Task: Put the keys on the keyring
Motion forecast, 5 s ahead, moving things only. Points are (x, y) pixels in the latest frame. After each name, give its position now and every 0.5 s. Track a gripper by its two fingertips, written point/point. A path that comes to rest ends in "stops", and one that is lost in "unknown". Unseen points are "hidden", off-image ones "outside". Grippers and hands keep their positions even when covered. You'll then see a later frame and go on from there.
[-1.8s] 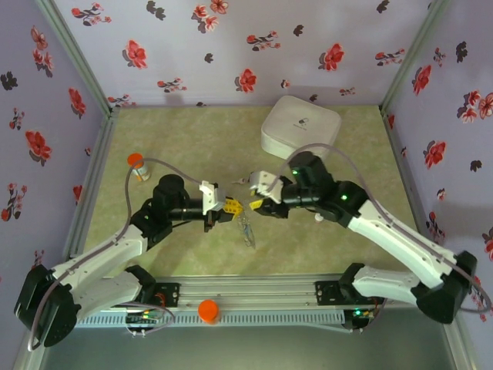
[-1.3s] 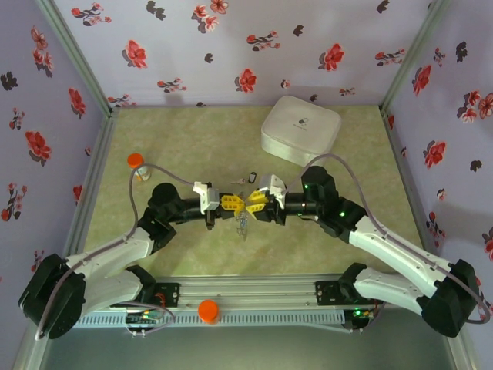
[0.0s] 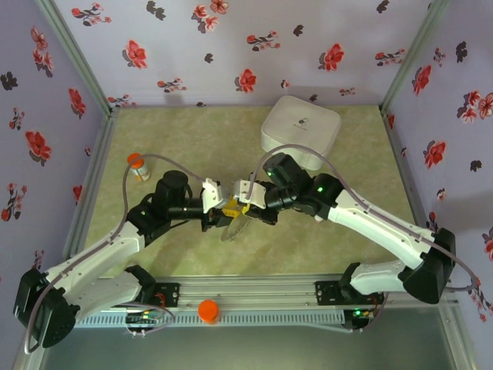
large metal keyring: (236, 221) (246, 227) (241, 227) (233, 237) (247, 219) (242, 222) (244, 222) (249, 222) (244, 226) (236, 217) (220, 196)
key with blue tag: (242, 220) (252, 230) (239, 232) (232, 236) (250, 231) (242, 230) (242, 227) (248, 224) (245, 228) (234, 222) (219, 203)
robot's left gripper: (238, 205)/(240, 213) (238, 206)/(239, 216) (240, 211)/(240, 213) (241, 215)/(241, 215) (244, 208)/(244, 208) (244, 211)/(244, 211) (241, 207)/(241, 207) (244, 207)/(244, 207) (245, 208)/(245, 208) (245, 210)/(245, 210) (227, 187)/(227, 187)
robot's right gripper: (244, 210)/(244, 210) (246, 211)/(246, 211) (243, 212)/(243, 212) (256, 215)/(259, 204) (249, 214)/(251, 207) (247, 214)/(248, 207) (251, 211)/(252, 202) (247, 209)/(248, 204) (246, 208)/(246, 208) (246, 211)/(246, 211) (262, 182)/(271, 171)

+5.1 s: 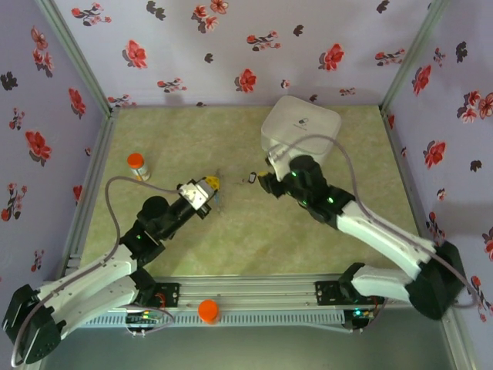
large metal keyring: (217, 191) (216, 192) (218, 194) (213, 197) (218, 197) (223, 197) (221, 198) (220, 203) (233, 213) (236, 214) (239, 219)
key with blue tag: (216, 200) (216, 197) (217, 198) (211, 200) (216, 199) (220, 199) (220, 200) (219, 206) (231, 216) (234, 222) (237, 223)
key with black tag: (245, 180) (245, 180) (245, 180) hidden hidden hidden (245, 181) hidden (252, 197) (256, 211) (251, 214)
robot's left gripper: (219, 179)/(219, 179) (208, 177)/(208, 177) (208, 179)/(208, 179) (209, 181)/(209, 181) (210, 181)/(210, 181) (210, 181)/(210, 181) (211, 182)/(211, 182) (216, 188)/(216, 188) (229, 196)/(229, 196) (234, 200)/(234, 200) (241, 205)/(241, 205)
robot's right gripper: (261, 173)/(272, 165) (246, 174)/(258, 172) (242, 176)/(253, 173) (243, 183)/(251, 179) (245, 183)/(250, 181) (247, 184)/(250, 182) (248, 183)/(249, 183) (257, 174)/(257, 174) (261, 195)/(261, 194) (264, 201)/(264, 201) (254, 212)/(254, 212)

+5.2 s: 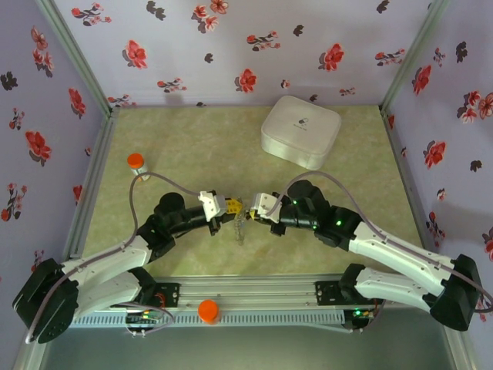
robot's left gripper: (242, 206)/(242, 206) (243, 208)/(243, 208) (243, 208)/(243, 208) (243, 209)/(243, 209) (243, 209)/(243, 209) (242, 208)/(242, 208) (241, 210)/(241, 210) (243, 211)/(243, 211) (243, 206)/(243, 206) (240, 198)/(240, 198) (237, 194)/(237, 194)
robot's right gripper: (252, 212)/(253, 212) (252, 211)/(252, 211) (250, 208)/(250, 208) (250, 207)/(250, 207) (249, 206)/(249, 206) (250, 204)/(250, 204) (248, 206)/(248, 206) (249, 208)/(249, 208) (255, 206)/(255, 206) (259, 202)/(259, 202) (253, 196)/(253, 196)

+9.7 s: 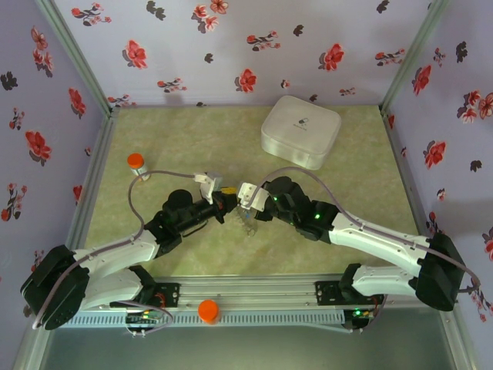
large metal keyring: (246, 215) (246, 215) (247, 216) (246, 217) (244, 217) (246, 217) (246, 222) (246, 228) (247, 232) (249, 228) (248, 223)
key with blue tag: (247, 218) (245, 218) (246, 219) (246, 220) (244, 221) (246, 221) (246, 226) (245, 233) (246, 236) (248, 232) (247, 228)
key with black tag: (240, 205) (240, 206) (243, 205) (251, 211) (264, 224) (268, 226) stops
robot's left gripper: (241, 192)/(241, 192) (241, 192)/(241, 192) (242, 192)/(242, 192) (243, 192)/(243, 192) (242, 195)/(242, 195) (242, 195)/(242, 195) (243, 200)/(243, 200) (247, 210)/(247, 210) (249, 214)/(249, 214) (246, 205)/(249, 218) (238, 209)/(242, 219)
robot's right gripper: (248, 193)/(248, 193) (247, 195)/(247, 195) (250, 196)/(250, 196) (254, 194)/(254, 194) (264, 218)/(265, 217) (264, 206)/(273, 203) (258, 197)/(264, 190) (253, 212)/(255, 203) (251, 217)/(252, 211) stops

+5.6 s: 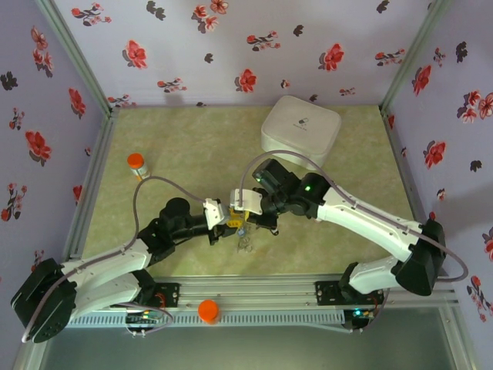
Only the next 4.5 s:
large metal keyring: (244, 230) (248, 233) (251, 233) (253, 232) (253, 233) (250, 236) (248, 236) (249, 234) (243, 230) (239, 215)
key with blue tag: (241, 234) (248, 238) (253, 234) (252, 237) (251, 237) (247, 238) (246, 240) (248, 238) (243, 233) (240, 223)
robot's left gripper: (242, 215)/(243, 221) (244, 219)/(244, 219) (243, 220)/(243, 220) (246, 218)/(246, 218) (245, 218)/(245, 218) (244, 215)/(245, 221) (245, 218)/(246, 223) (246, 222)/(246, 222) (240, 211)/(240, 211) (237, 198)/(237, 198)
robot's right gripper: (247, 217)/(247, 217) (247, 218)/(247, 218) (255, 218)/(256, 208) (249, 217)/(249, 212) (247, 217)/(247, 215) (248, 220)/(248, 219) (247, 222)/(247, 222) (253, 219)/(255, 209) (273, 198)/(281, 194) (274, 212)/(283, 210)

